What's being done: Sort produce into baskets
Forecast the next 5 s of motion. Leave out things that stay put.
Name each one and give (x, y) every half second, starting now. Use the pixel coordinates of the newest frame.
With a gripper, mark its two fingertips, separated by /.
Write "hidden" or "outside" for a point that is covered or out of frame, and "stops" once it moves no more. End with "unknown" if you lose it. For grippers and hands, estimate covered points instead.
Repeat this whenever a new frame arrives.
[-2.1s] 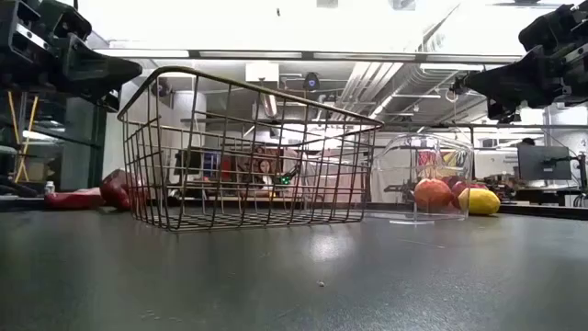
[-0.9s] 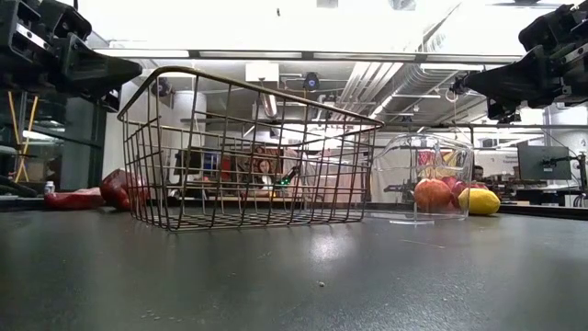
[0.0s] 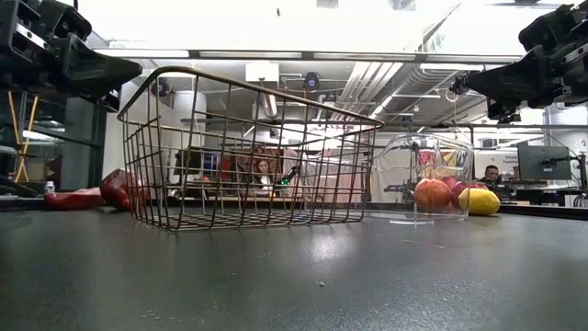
left gripper: (142, 69)/(139, 72) (142, 69)/(139, 72) (142, 69)/(139, 72) (141, 3)/(134, 7) (210, 65)/(199, 74) (171, 129)/(176, 124) (141, 158)/(151, 156) (135, 160)/(147, 158) (124, 165)/(138, 165) (126, 168)/(140, 167) (112, 174)/(143, 178)

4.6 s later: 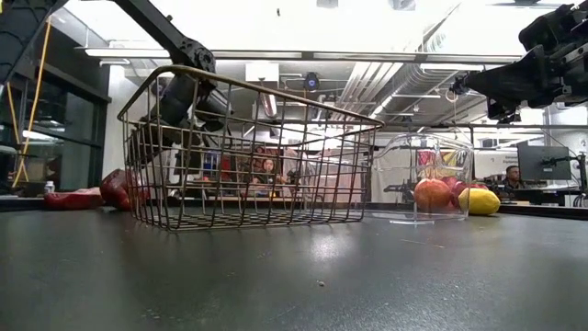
dark red bell pepper: (124, 189) (124, 189) (130, 189) (140, 190) (138, 190) (131, 190) (123, 189) (149, 176) (217, 124) (241, 86) (261, 84)
left gripper: (126, 168)/(141, 167) (109, 176)/(144, 181) (94, 185)/(141, 194) (114, 168)/(138, 171) (134, 163)/(149, 163) (131, 177)/(146, 176) (123, 186)/(139, 185) (145, 171)/(159, 170) (214, 119)/(220, 121) (244, 68)/(239, 85) (269, 26)/(256, 59)

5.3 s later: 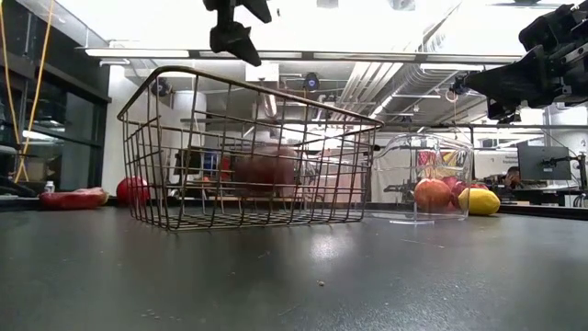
dark red bell pepper: (266, 172) (311, 186) (321, 189) stops
red chili pepper: (73, 199) (73, 199) (73, 199) (73, 199) (73, 199) (71, 198) (62, 199) (59, 200) (58, 200) (115, 177) (211, 139)
left gripper: (270, 22)/(260, 65) (229, 17)/(206, 67) (129, 120)/(162, 123) (94, 190)/(153, 191) (93, 193)/(154, 195) (94, 200)/(152, 200) (92, 200)/(150, 201) (67, 189)/(108, 196) (55, 194)/(87, 204) (113, 173)/(136, 185) (214, 128)/(221, 141)

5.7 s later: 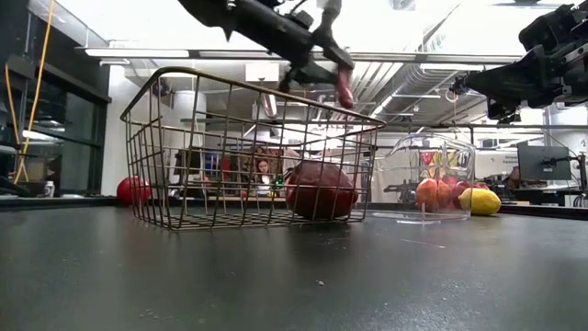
red chili pepper: (345, 85) (386, 145) (428, 205) stops
left gripper: (354, 65)/(340, 81) (338, 33)/(328, 56) (322, 0)/(315, 31) (266, 0)/(258, 20) outside outside outside outside outside outside (259, 23)/(228, 30)
right gripper: (463, 81)/(467, 85) (463, 81)/(467, 85) (463, 81)/(467, 85) (463, 81)/(467, 85) (461, 79)/(465, 83) (456, 71)/(458, 77) (453, 72)/(455, 78) (454, 72)/(456, 78) (461, 48)/(466, 52) (470, 18)/(480, 20) (476, 0)/(488, 0)

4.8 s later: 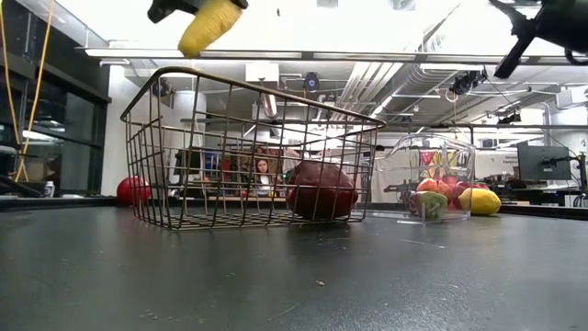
yellow corn cob: (211, 23) (239, 65) (247, 95) (232, 117) (224, 165) (221, 202) stops
yellow lemon: (479, 201) (479, 201) (479, 201) (479, 201) (479, 201) (479, 201) (482, 201) (492, 202) stops
left gripper: (246, 7)/(216, 15) (278, 47)/(247, 54) (288, 74)/(255, 83) (276, 100)/(243, 106) (268, 111)/(236, 128) (270, 106)/(243, 137) (269, 104)/(242, 136) (262, 102)/(237, 136) (249, 112)/(227, 143) stops
right gripper: (476, 0)/(488, 0) outside (433, 6)/(458, 0) (454, 47)/(479, 48) (475, 114)/(502, 119) (470, 171)/(503, 177) (457, 195)/(500, 201) (465, 194)/(508, 199) (482, 173)/(520, 180) (478, 176)/(514, 182) (476, 184)/(512, 188)

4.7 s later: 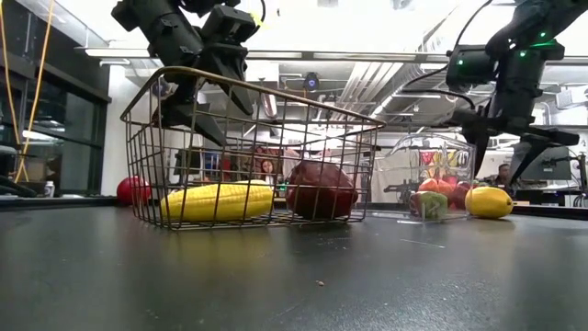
yellow lemon: (489, 202) (489, 202) (488, 202) (494, 202) (501, 202) (501, 202) (506, 202) (526, 202) (466, 154) (405, 105) (345, 57)
right gripper: (474, 179)/(509, 185) (477, 188)/(514, 191) (475, 193)/(508, 198) (474, 196)/(508, 201) (474, 200)/(510, 202) (485, 175)/(523, 180) (496, 189)/(533, 198) (504, 199)/(549, 201) (447, 146)/(484, 158) (390, 94)/(419, 114) (333, 41)/(354, 70)

